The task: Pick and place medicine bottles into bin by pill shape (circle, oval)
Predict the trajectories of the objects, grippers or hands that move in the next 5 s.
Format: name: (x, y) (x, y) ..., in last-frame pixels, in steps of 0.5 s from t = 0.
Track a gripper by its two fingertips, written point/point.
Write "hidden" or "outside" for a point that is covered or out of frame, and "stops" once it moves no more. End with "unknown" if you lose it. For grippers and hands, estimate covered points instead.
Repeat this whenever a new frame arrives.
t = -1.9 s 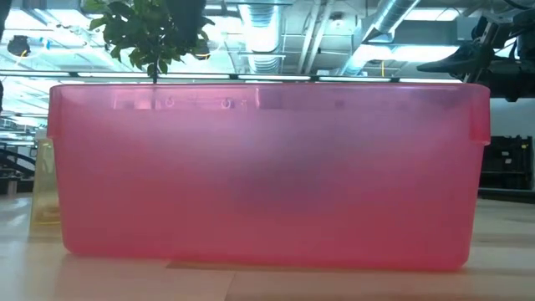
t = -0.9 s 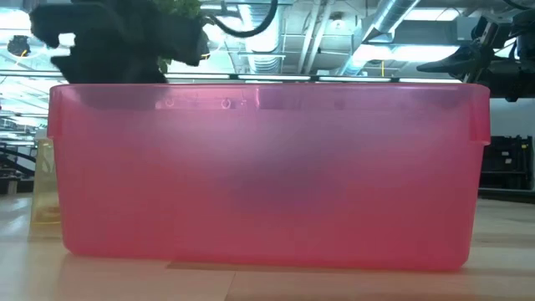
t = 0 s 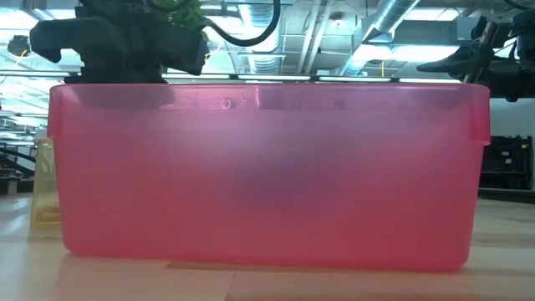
robot's left gripper: (141, 159)/(126, 158) (133, 155)/(124, 153) (211, 69)/(212, 63) (276, 106)/(279, 103) (286, 138)/(288, 137) (288, 160)/(288, 161) (286, 164)/(286, 165) (291, 150)/(292, 151) (254, 85)/(255, 74) (174, 95)/(175, 85) (158, 147)/(152, 147)

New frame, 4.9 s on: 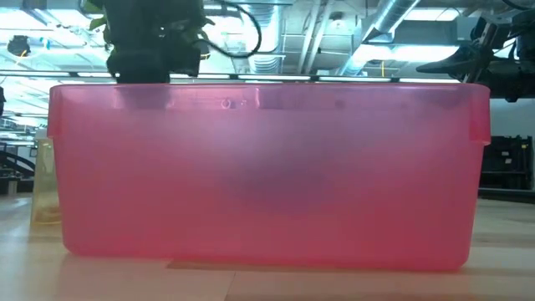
robot's left gripper: (162, 140)/(158, 140) (156, 154)/(148, 154) (153, 161)/(146, 161) (148, 164)/(144, 164) (206, 92)/(209, 85) (297, 91)/(300, 84) (313, 138)/(315, 134) (314, 148)/(316, 146) (308, 167)/(309, 166) (316, 153)/(319, 148) (242, 57)/(234, 34)

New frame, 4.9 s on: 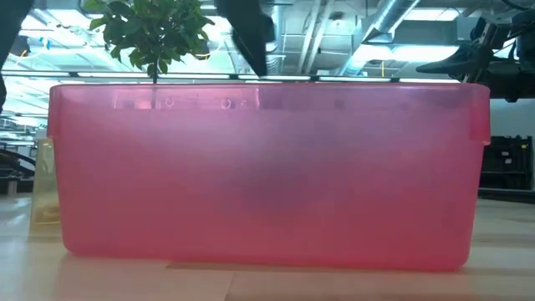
translucent pale yellow bottle: (50, 178) (50, 178) (50, 178) (51, 178) (53, 159) (92, 82) (246, 89) hidden hidden hidden hidden
robot's left gripper: (264, 78)/(259, 59) (127, 59)/(80, 21) (96, 131)/(23, 109) (91, 153)/(35, 144) (81, 150)/(56, 145) (120, 38)/(108, 20) (245, 68)/(247, 61) (259, 132)/(260, 129) (249, 162)/(248, 161) (251, 162)/(247, 160) (242, 74)/(235, 57)

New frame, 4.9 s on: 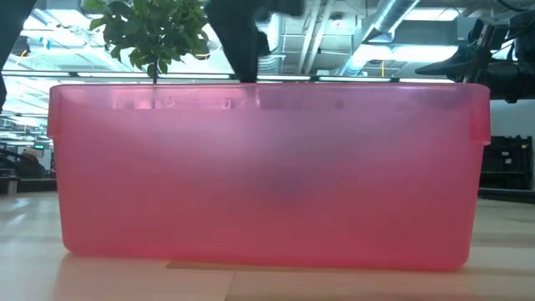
robot's left gripper: (253, 96)/(247, 83) (84, 48)/(56, 20) outside outside outside outside (18, 67)/outside (194, 52)/(195, 38) (239, 99)/(237, 93) (231, 131)/(224, 130) (224, 153)/(216, 154)

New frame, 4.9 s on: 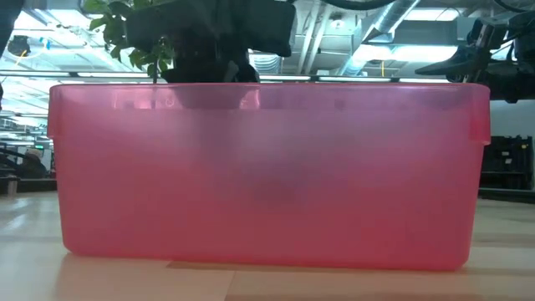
robot's left gripper: (226, 152)/(218, 152) (226, 154)/(215, 154) (229, 132)/(214, 129) outside outside outside outside outside outside (236, 33)/(236, 22) (295, 86)/(296, 80)

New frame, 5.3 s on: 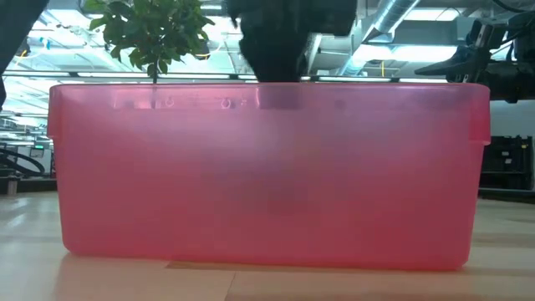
robot's left gripper: (294, 127)/(293, 124) (285, 158)/(280, 158) (288, 161)/(283, 161) (292, 161)/(285, 161) (289, 112)/(282, 103) outside outside outside outside (109, 46)/(85, 15) (117, 51)/(97, 26)
robot's right gripper: (421, 92)/(416, 116) (421, 92)/(416, 116) (421, 92)/(416, 116) (421, 92)/(416, 116) (421, 92)/(416, 116) (421, 84)/(416, 109) outside/(448, 0) outside/(443, 18) (451, 37)/(432, 56) (441, 72)/(425, 89) (427, 96)/(417, 112)

